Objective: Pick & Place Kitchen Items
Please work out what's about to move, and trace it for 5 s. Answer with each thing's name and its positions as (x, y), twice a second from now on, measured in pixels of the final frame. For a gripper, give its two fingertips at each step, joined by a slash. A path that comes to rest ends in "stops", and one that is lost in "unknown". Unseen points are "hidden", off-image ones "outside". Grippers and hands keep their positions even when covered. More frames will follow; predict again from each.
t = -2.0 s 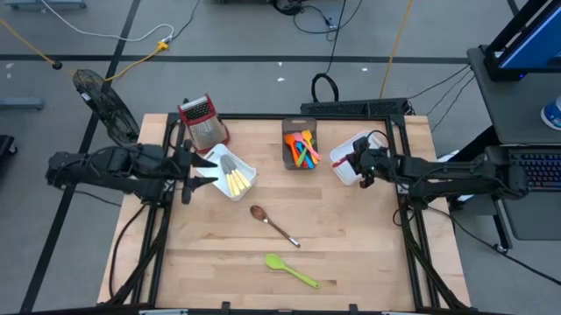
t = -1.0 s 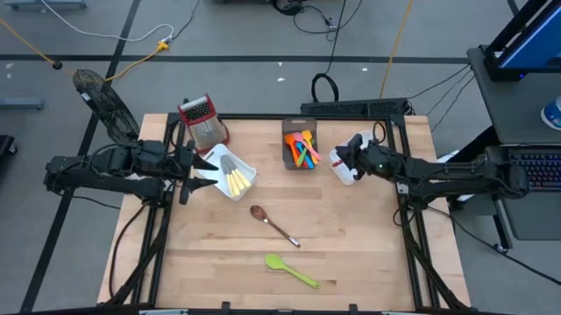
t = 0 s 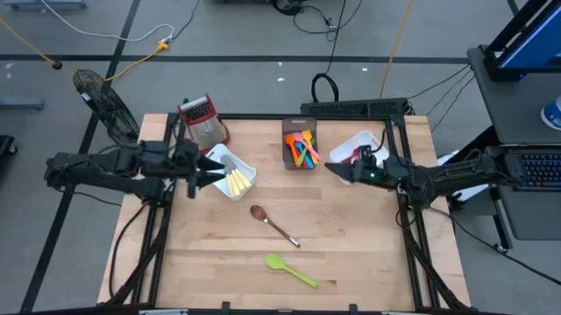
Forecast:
robot's left gripper: (226, 167)/(226, 176) (247, 179)/(249, 187) (260, 213)/(266, 219) (263, 238)/(272, 237) (273, 234)/(281, 234) (270, 227)/(277, 234) (247, 216)/(254, 224) (223, 203)/(229, 213) (214, 205)/(218, 215) (209, 197)/(211, 208) (207, 195)/(209, 206)
robot's right gripper: (325, 163)/(325, 164) (325, 178)/(325, 178) (328, 192)/(327, 192) (328, 194)/(328, 194) (330, 199)/(330, 199) (329, 206)/(329, 205) (307, 224)/(307, 224) (277, 233)/(277, 232) (271, 237)/(271, 228) (278, 240)/(279, 230) (281, 236)/(284, 227)

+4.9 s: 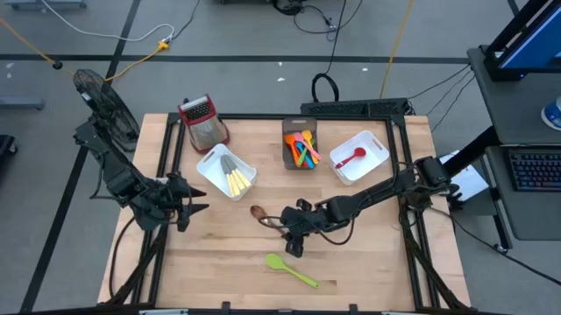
brown wooden spoon: (273, 225) (273, 225) (275, 223) (277, 221) (281, 215) (300, 192) (334, 174) (349, 171) (352, 168) stops
robot's left gripper: (207, 195)/(209, 206) (207, 195)/(209, 206) (207, 195)/(209, 206) (207, 195)/(209, 206) (207, 195)/(209, 206) (207, 195)/(209, 206) (208, 186)/(210, 198) (200, 165)/(203, 176) (197, 164)/(200, 175) (198, 172)/(200, 183) (198, 172)/(200, 183)
robot's right gripper: (282, 237)/(284, 228) (282, 240)/(286, 231) (301, 237)/(304, 231) (301, 235)/(302, 234) (288, 233)/(289, 233) (301, 201)/(302, 201) (335, 187)/(336, 188) (345, 178)/(346, 180) (342, 176)/(342, 178) (347, 166)/(348, 168) (346, 163)/(348, 168)

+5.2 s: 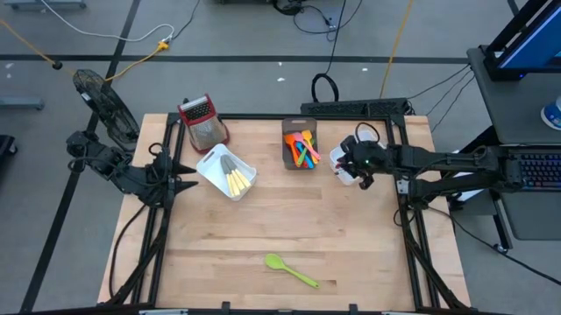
robot's left gripper: (198, 172)/(200, 183) (198, 172)/(200, 182) (202, 181)/(200, 193) (206, 210)/(198, 222) (201, 201)/(194, 214) (204, 199)/(198, 211) (204, 200)/(198, 212) (204, 200)/(198, 212) (205, 201)/(199, 213) stops
robot's right gripper: (337, 161)/(339, 165) (324, 161)/(324, 161) (304, 171)/(304, 171) (293, 203)/(293, 203) (289, 218)/(289, 217) (282, 249)/(282, 245) (293, 281)/(291, 271) (290, 282)/(290, 271) (286, 281)/(287, 272) (284, 280)/(286, 271) (279, 287)/(281, 278)

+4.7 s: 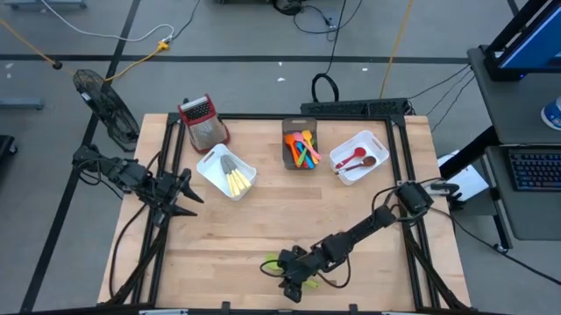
robot's right gripper: (282, 284)/(284, 276) (284, 284)/(286, 275) (287, 279)/(289, 270) (285, 279)/(288, 270) (283, 287)/(285, 280) (286, 286)/(288, 279) (288, 279)/(291, 272) (288, 278)/(290, 272) (285, 273)/(287, 267) (279, 285)/(281, 279) (270, 293)/(272, 288)

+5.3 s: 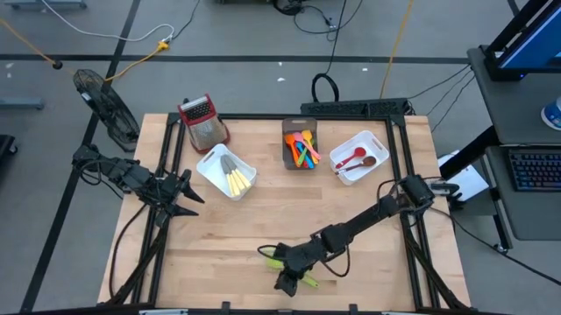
robot's right gripper: (274, 289)/(276, 284) (288, 270)/(289, 266) (288, 271)/(288, 271) (289, 272)/(289, 272) (288, 271)/(288, 271) (286, 267)/(286, 267) (284, 264)/(284, 264) (285, 268)/(286, 262) (289, 275)/(291, 265) (284, 279)/(286, 270) (295, 269)/(297, 262)

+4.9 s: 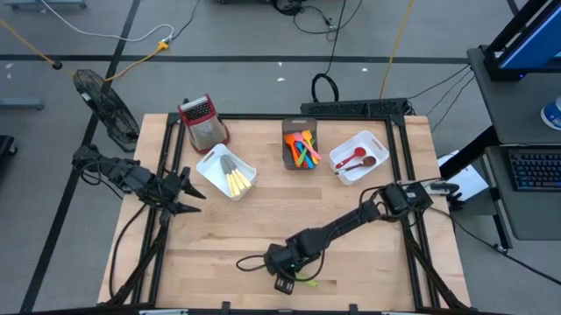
green plastic spoon: (290, 269) (289, 269) (277, 245) (311, 188) (343, 162) (351, 156) (351, 152) stops
robot's left gripper: (206, 199)/(202, 211) (206, 199)/(202, 211) (206, 199)/(202, 211) (206, 199)/(202, 211) (207, 195)/(203, 207) (208, 188)/(206, 200) (209, 185)/(207, 198) (209, 183)/(207, 195) (207, 180)/(205, 192) (207, 188)/(203, 200) (208, 181)/(206, 193)
robot's right gripper: (291, 272)/(294, 263) (297, 265)/(298, 264) (272, 243)/(273, 242) (311, 177)/(312, 177) (346, 157)/(346, 157) (354, 149)/(355, 151) (358, 148)/(359, 151) (357, 143)/(358, 146) (341, 142)/(341, 142) (333, 162)/(333, 162) (333, 185)/(333, 185)

